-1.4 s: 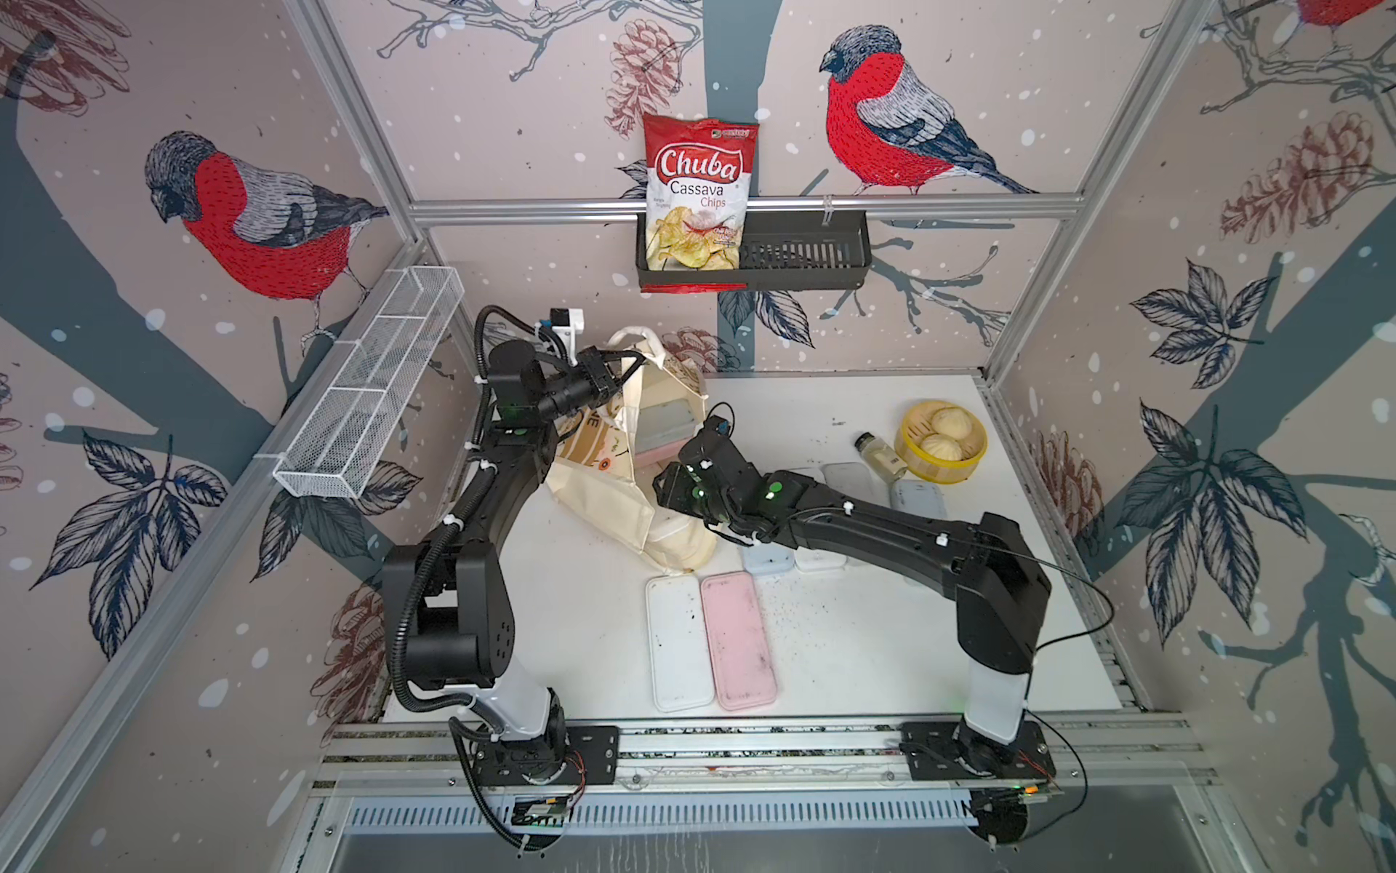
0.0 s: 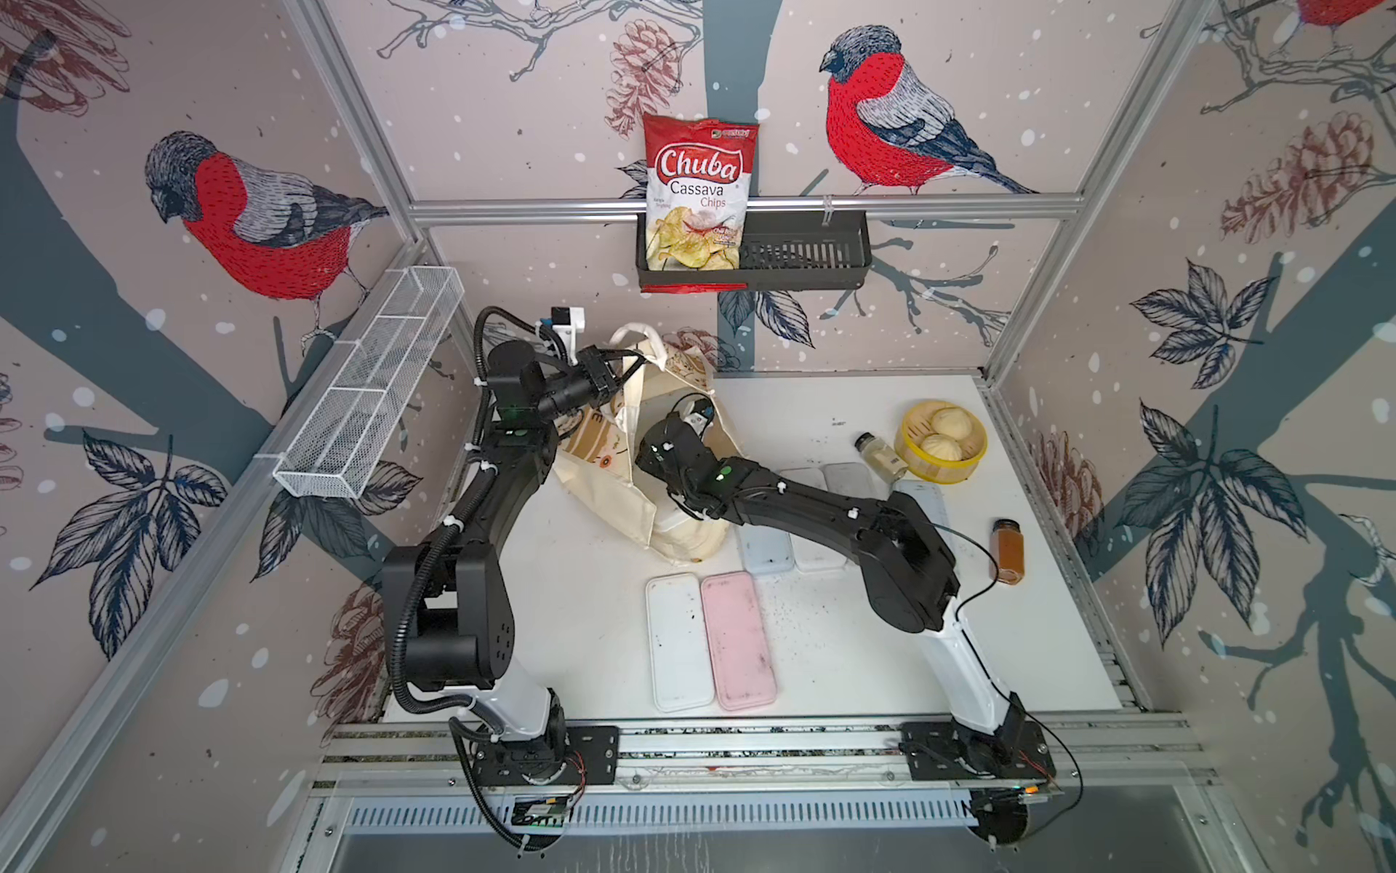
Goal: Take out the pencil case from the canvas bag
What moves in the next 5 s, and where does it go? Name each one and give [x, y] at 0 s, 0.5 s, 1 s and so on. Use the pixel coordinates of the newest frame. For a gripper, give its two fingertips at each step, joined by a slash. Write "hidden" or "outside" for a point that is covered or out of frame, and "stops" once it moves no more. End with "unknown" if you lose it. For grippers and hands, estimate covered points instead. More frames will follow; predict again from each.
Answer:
robot's right gripper: [641, 442]/[663, 455] [642, 423]/[660, 440] [654, 418]/[668, 439] [658, 415]/[670, 437] [660, 414]/[670, 437] [665, 416]/[675, 439] [667, 416]/[676, 439] [667, 413]/[672, 437] [667, 410]/[670, 432] stops

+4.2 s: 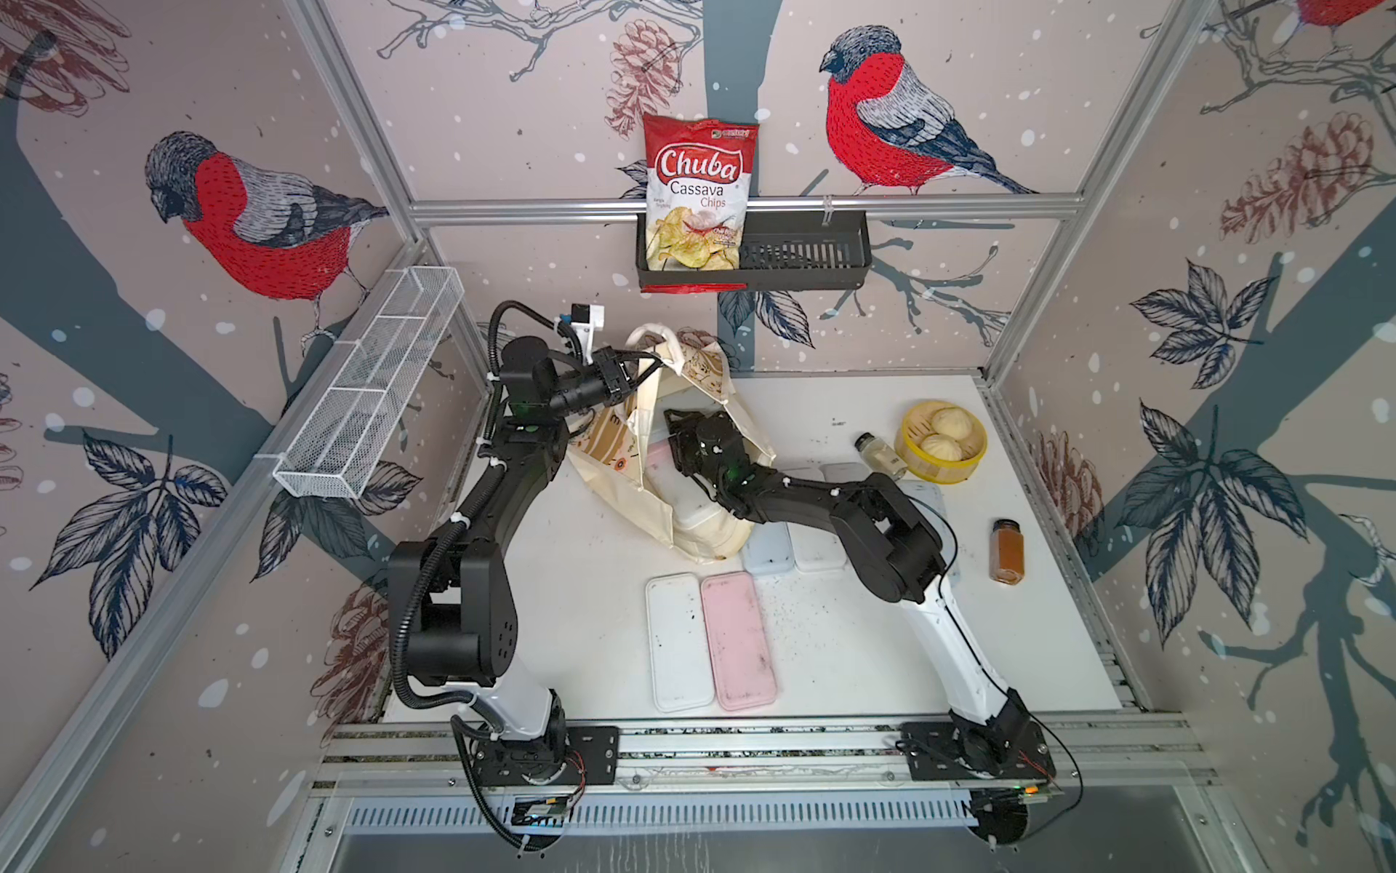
cream canvas bag: [667, 452] [669, 452] [670, 451] [672, 450] [673, 448] [676, 442] [686, 440] [696, 440] [689, 437] [676, 436] [666, 436]
light blue pencil case: [683, 417] [684, 417] [685, 417] [684, 416] [681, 415] [679, 419] [688, 428] [696, 435] [697, 432] [703, 427] [723, 443]
white pencil case: [696, 502] [698, 502] [701, 501] [702, 499] [703, 495] [702, 488] [707, 489] [724, 494] hidden hidden hidden
robot's left gripper: [662, 356]/[662, 356] [664, 357]/[664, 357] [668, 358]/[668, 357] [667, 357]/[667, 357] [646, 352]/[646, 352] [633, 348]/[633, 347] [631, 348]/[631, 348] [634, 354]/[634, 353] [631, 352]/[631, 352] [628, 349]/[628, 349] [613, 348]/[613, 348]
robot's right gripper: [666, 411]/[669, 433] [668, 411]/[671, 430] [672, 405]/[674, 423] [672, 400]/[673, 418] [672, 406]/[675, 418] [674, 411]/[679, 422] [683, 418]/[689, 428] [693, 433]/[701, 441] [691, 433]/[699, 440] [693, 429]/[703, 434] [716, 430]/[726, 431]

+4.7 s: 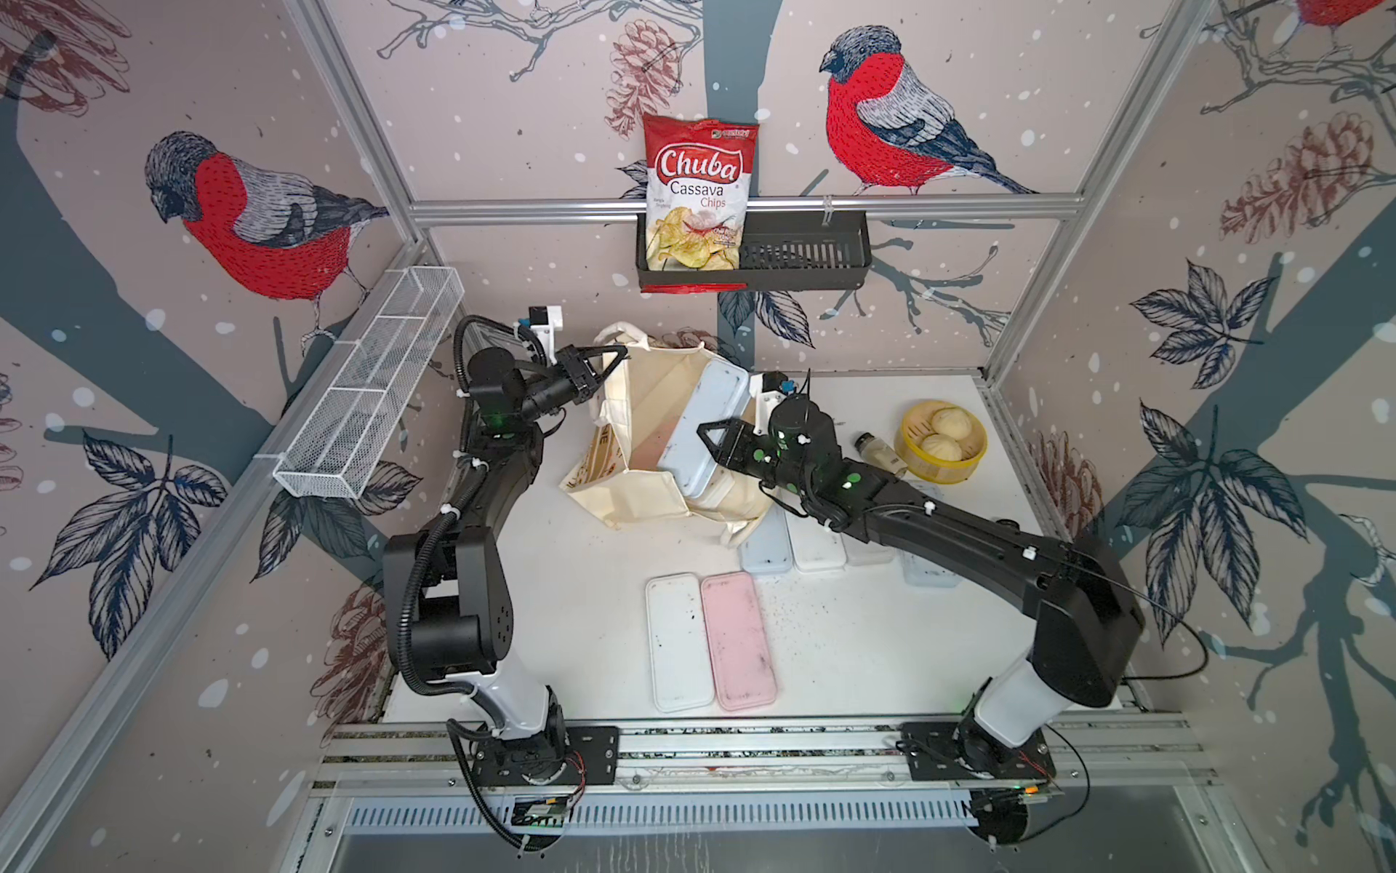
light blue pencil case: [707, 426] [735, 455] [763, 495] [785, 560] [801, 598] [807, 626] [800, 635] stops
robot's left gripper: [623, 349]/[623, 349] [612, 347]/[612, 347] [613, 349]/[613, 349] [619, 350]/[619, 349] [622, 350]/[622, 350] [623, 351]/[623, 351] [624, 351]/[624, 351] [626, 351]/[626, 351] [620, 350]/[620, 350] [621, 351]/[621, 351] [649, 358]/[650, 358]
robot's right gripper: [700, 427]/[711, 431] [725, 439]/[734, 438] [761, 502]/[771, 498] [783, 568]/[794, 565] [797, 599]/[810, 596] [800, 630]/[812, 628] [796, 636]/[808, 635] [792, 622]/[816, 621] [797, 604]/[825, 605] [771, 562]/[800, 566] [700, 558]/[733, 558]

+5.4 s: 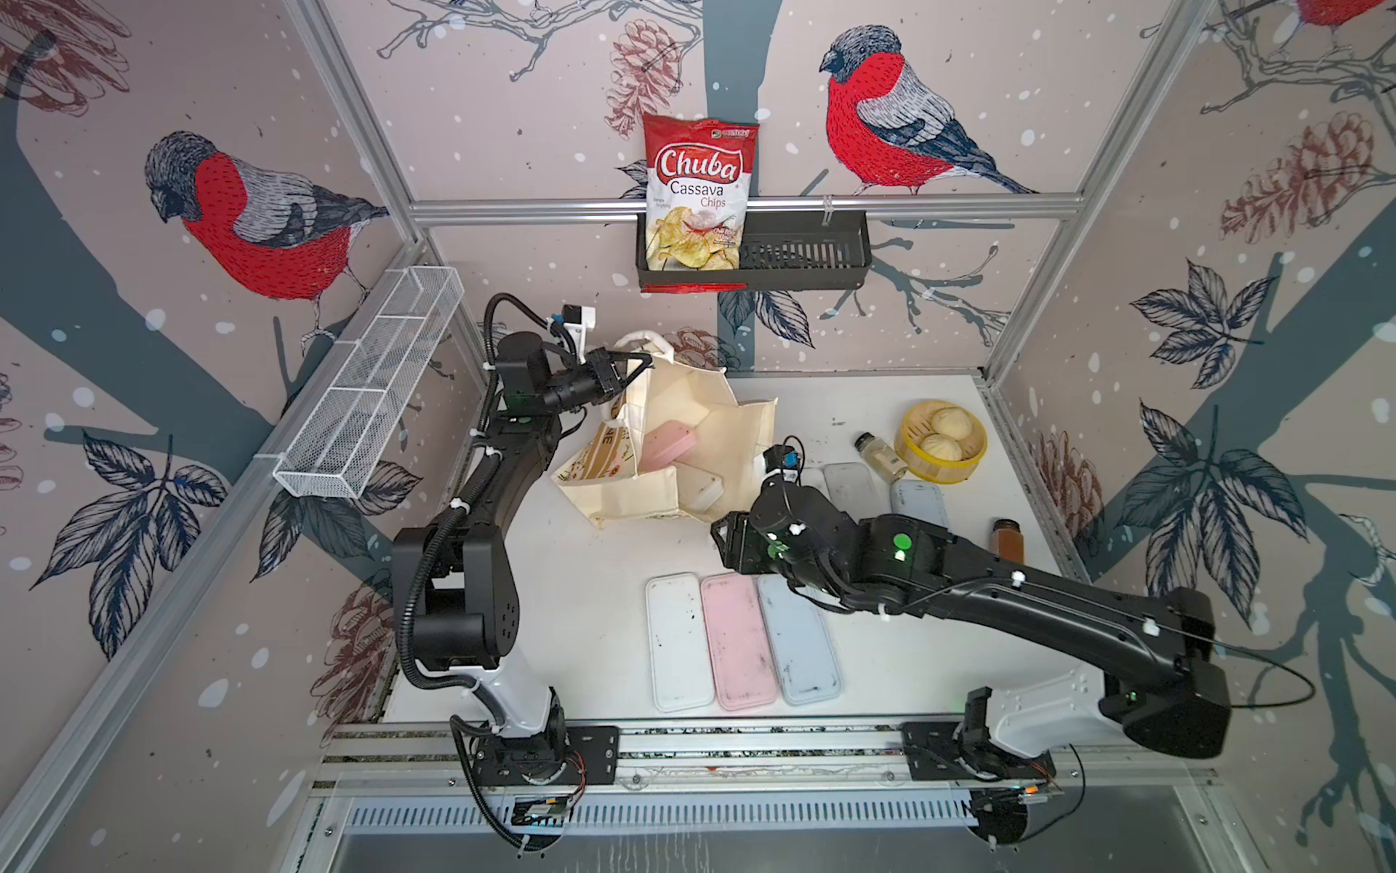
white pencil case: [698, 487] [698, 487] [698, 487] hidden hidden [676, 518] [648, 522] hidden hidden hidden [678, 508]
robot's right gripper: [713, 528]/[747, 529] [724, 512]/[758, 517] [683, 476]/[718, 481] [691, 419]/[722, 429] [664, 450]/[693, 460] [644, 449]/[671, 462] [622, 472]/[658, 472] [629, 476]/[665, 469] [648, 462]/[681, 460] [633, 449]/[668, 445] [657, 437]/[689, 442]

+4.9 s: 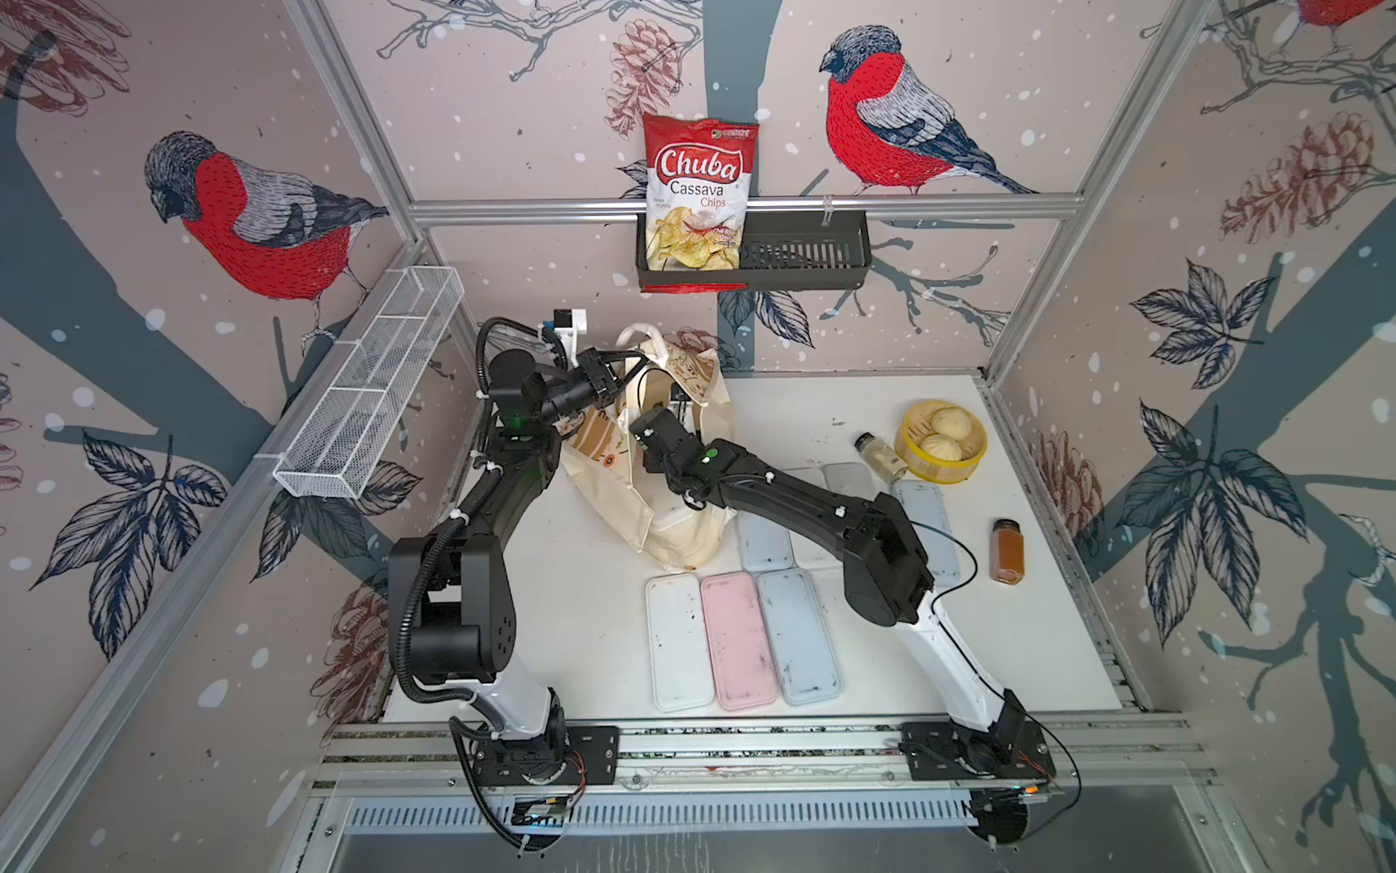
pink pencil case: hidden hidden [671, 429] [677, 426] [681, 426] [684, 427] [685, 428] [675, 430] [662, 434] [650, 439] [656, 454]
robot's right gripper: [653, 438]/[686, 439] [660, 431]/[688, 447] [665, 436]/[687, 458] [667, 422]/[684, 446] [662, 415]/[677, 438] [656, 420]/[670, 437] [664, 407]/[672, 427] [663, 417]/[667, 428] [661, 408]/[667, 418] [645, 422]/[655, 429] [645, 433]/[659, 435]

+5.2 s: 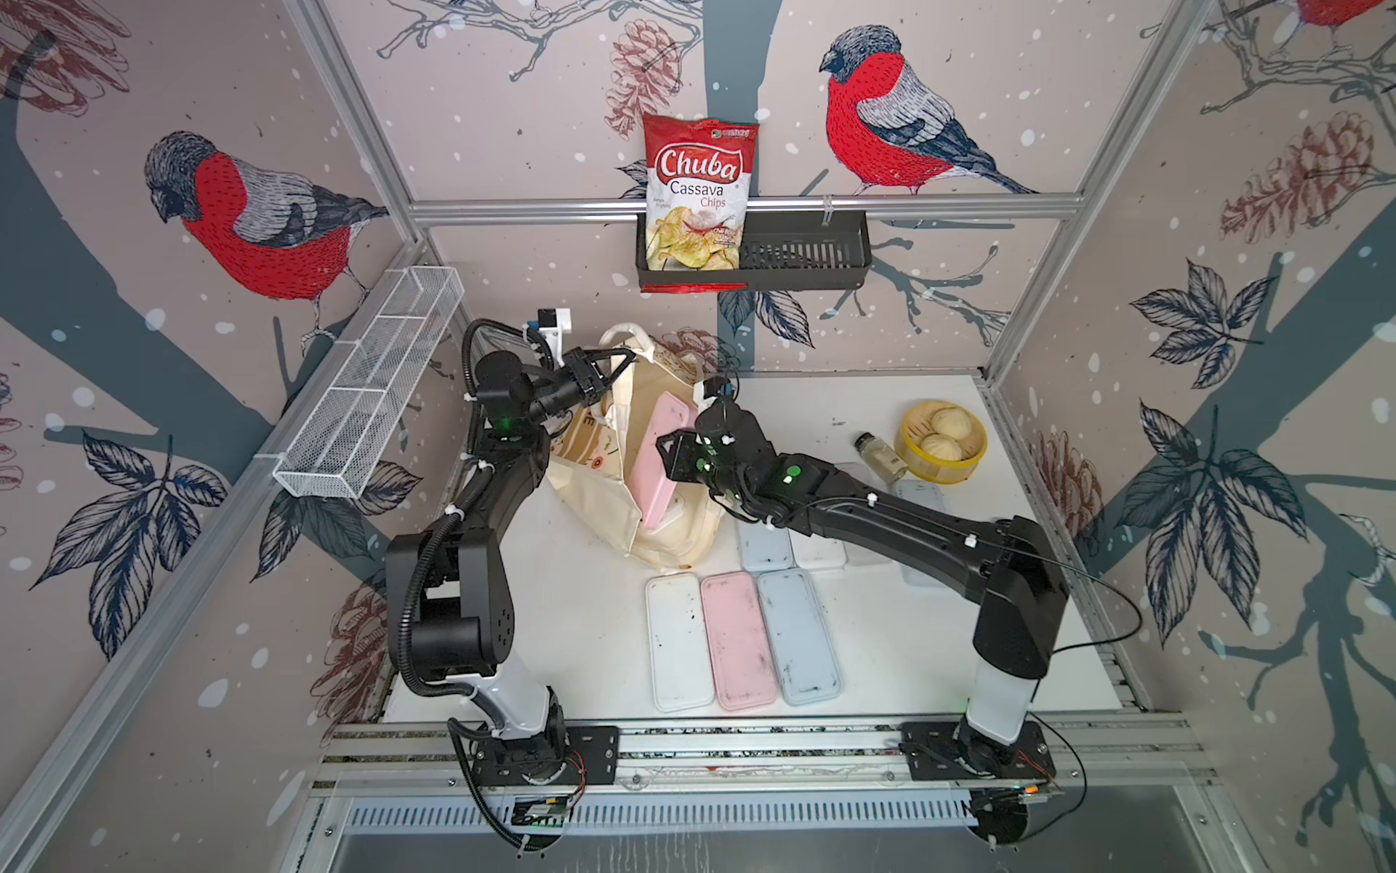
pink pencil case: [659, 461] [705, 502] [811, 548] [853, 595] [870, 620] [869, 631] stops
robot's right gripper: [657, 444]/[671, 446] [703, 485]/[715, 483] [808, 527]/[823, 527] [847, 579]/[864, 578] [856, 587]/[874, 584] [849, 595]/[868, 590] [842, 590]/[866, 588] [759, 532]/[785, 527] [690, 514]/[719, 504] [636, 476]/[666, 469] [642, 462]/[670, 463]

